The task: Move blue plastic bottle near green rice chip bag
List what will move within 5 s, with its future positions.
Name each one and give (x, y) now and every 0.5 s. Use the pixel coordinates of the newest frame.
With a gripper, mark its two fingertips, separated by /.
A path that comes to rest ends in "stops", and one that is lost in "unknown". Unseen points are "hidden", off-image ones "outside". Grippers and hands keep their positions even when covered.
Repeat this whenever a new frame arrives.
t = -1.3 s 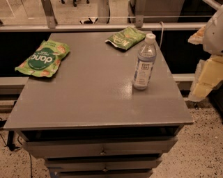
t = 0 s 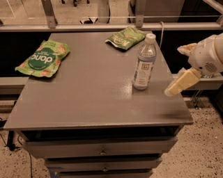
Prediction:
clear plastic bottle with blue label: (145, 63) (145, 63) (143, 63) (139, 59) (129, 45) (124, 34) (123, 32) (106, 27) (86, 30) (72, 37) (67, 42)
robot gripper with yellow fingers: (167, 93)/(178, 50) (150, 85)/(164, 48) (136, 76)/(150, 50) (125, 66)/(136, 49) (117, 51)/(125, 37) (111, 40)/(119, 27) (110, 38)/(118, 25) (94, 33)/(101, 21) (75, 35)/(83, 24) (62, 41)/(68, 30) (57, 46)/(63, 34)

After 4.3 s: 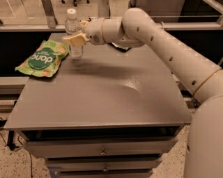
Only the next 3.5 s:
clear plastic bottle with blue label: (74, 35) (69, 40) (67, 42) (66, 42) (64, 42) stops
robot gripper with yellow fingers: (63, 40)/(70, 29) (59, 44)/(65, 33) (57, 46)/(63, 34) (57, 47)/(62, 35) (56, 49)/(61, 35) (54, 56)/(62, 32) (62, 58)/(76, 30) (69, 58)/(89, 30)

